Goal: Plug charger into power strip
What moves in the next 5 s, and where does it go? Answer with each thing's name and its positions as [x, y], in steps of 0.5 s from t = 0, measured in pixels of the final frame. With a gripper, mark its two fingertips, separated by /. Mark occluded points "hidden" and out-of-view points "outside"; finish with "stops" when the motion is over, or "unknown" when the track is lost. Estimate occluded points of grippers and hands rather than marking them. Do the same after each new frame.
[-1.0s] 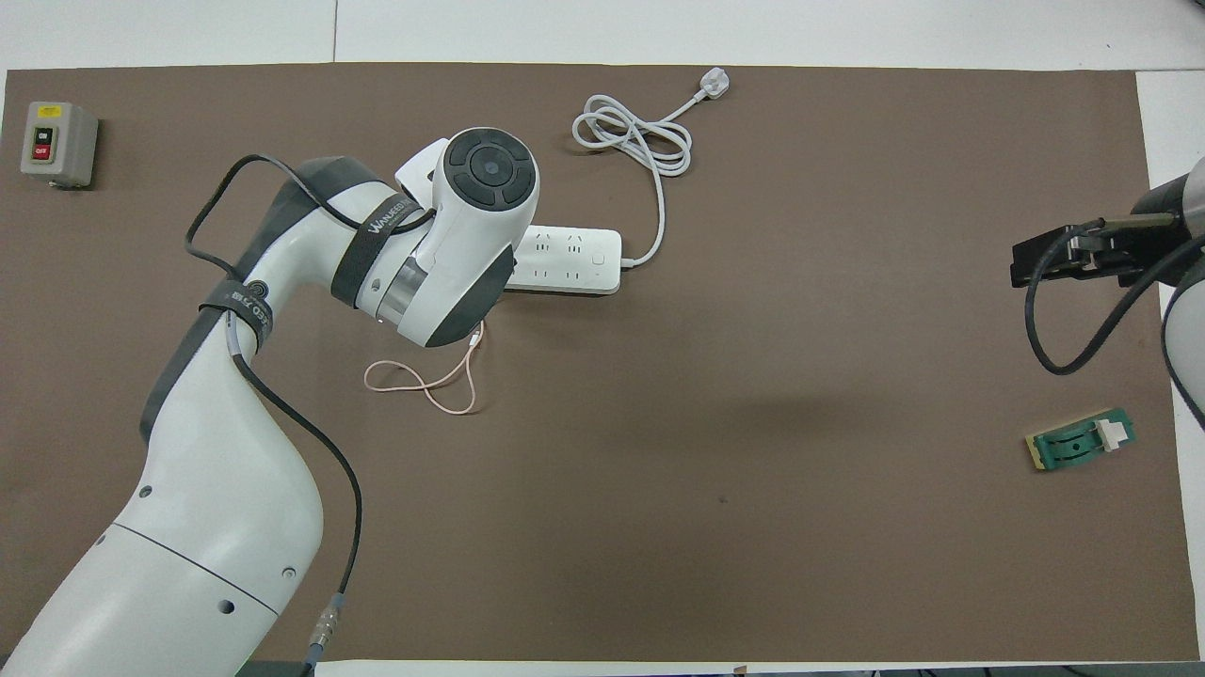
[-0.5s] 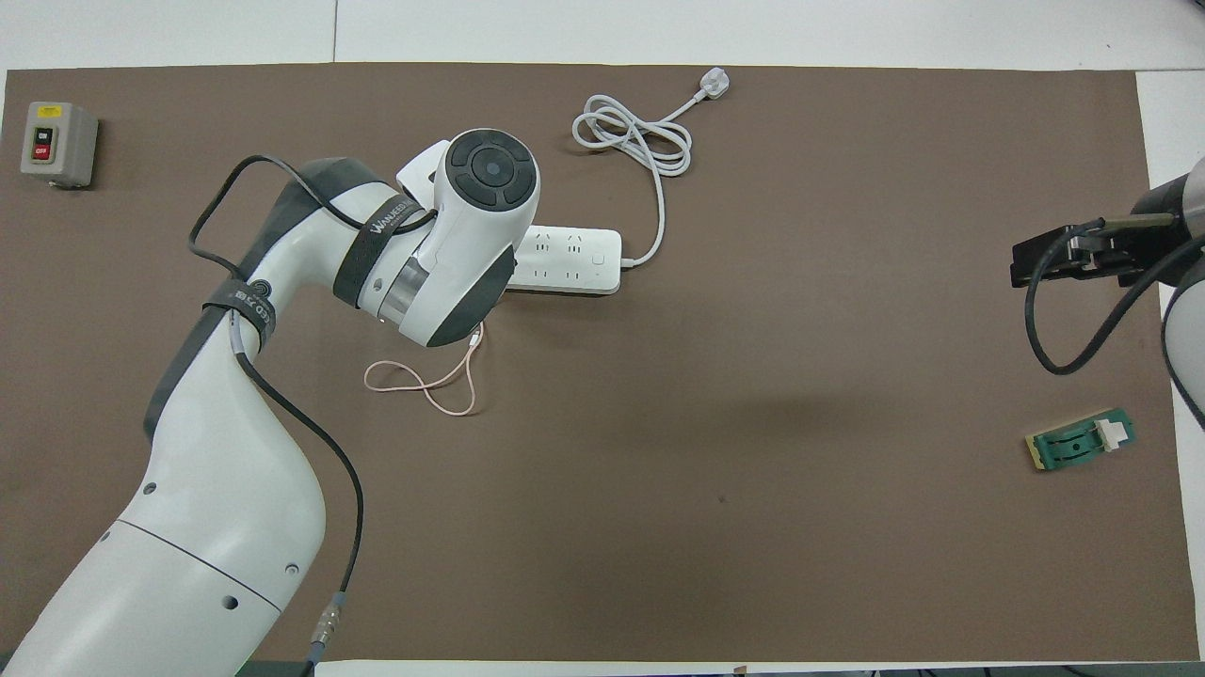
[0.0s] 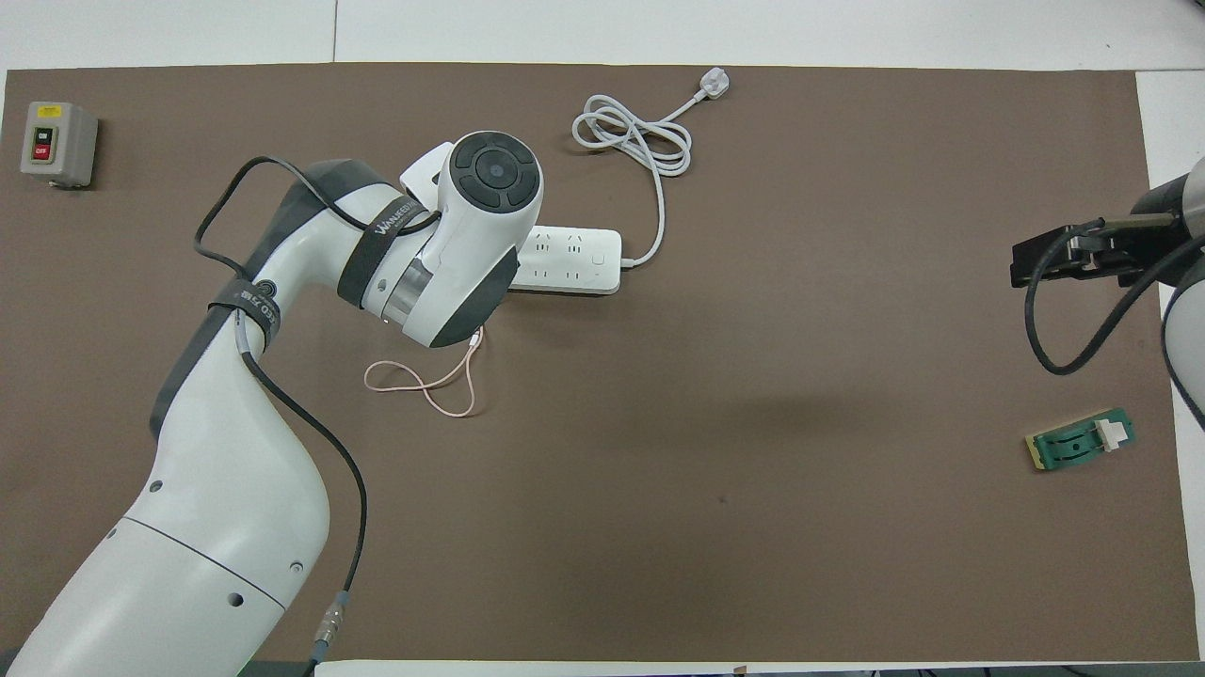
robot's left gripper: [471, 255]/[470, 277] [472, 255]/[471, 277] [472, 255]/[471, 277] [475, 256]/[474, 278] [475, 255]/[473, 277] [480, 219]/[476, 266] [465, 194]/[457, 267] [398, 171]/[366, 254] [279, 179]/[208, 248] [85, 232]/outside [39, 282]/outside

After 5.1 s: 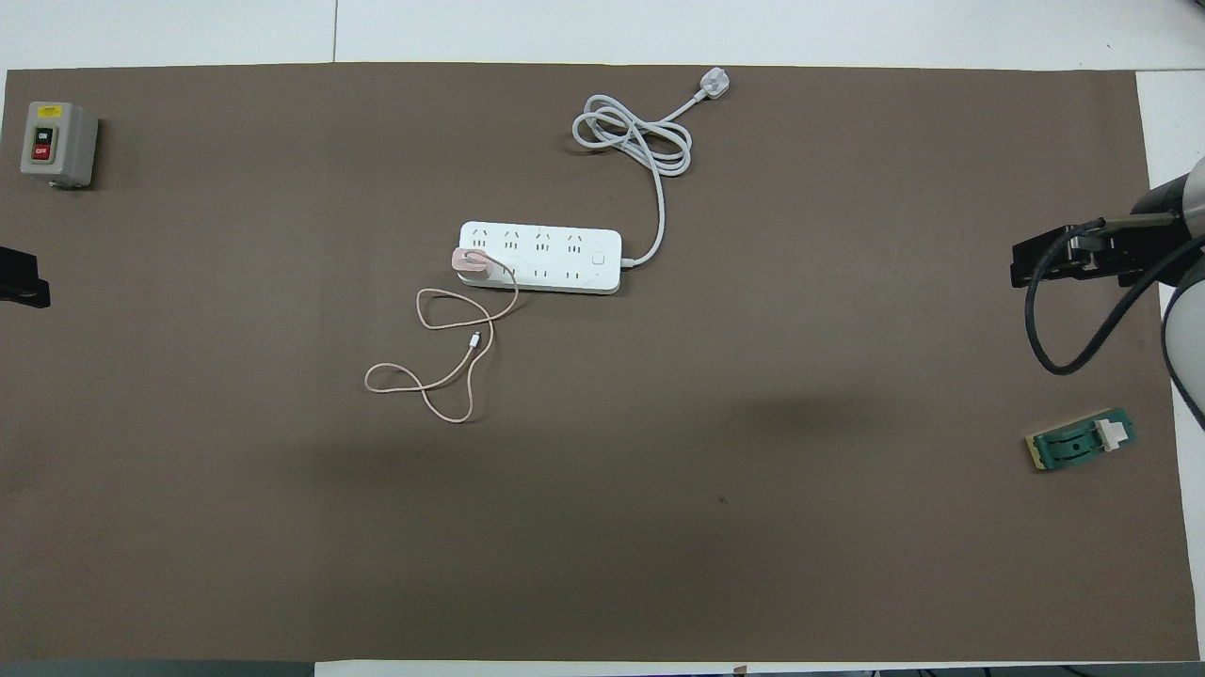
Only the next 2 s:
robot's left gripper: [34, 294]/outside [14, 323]/outside [11, 325]/outside [46, 323]/outside [58, 323]/outside

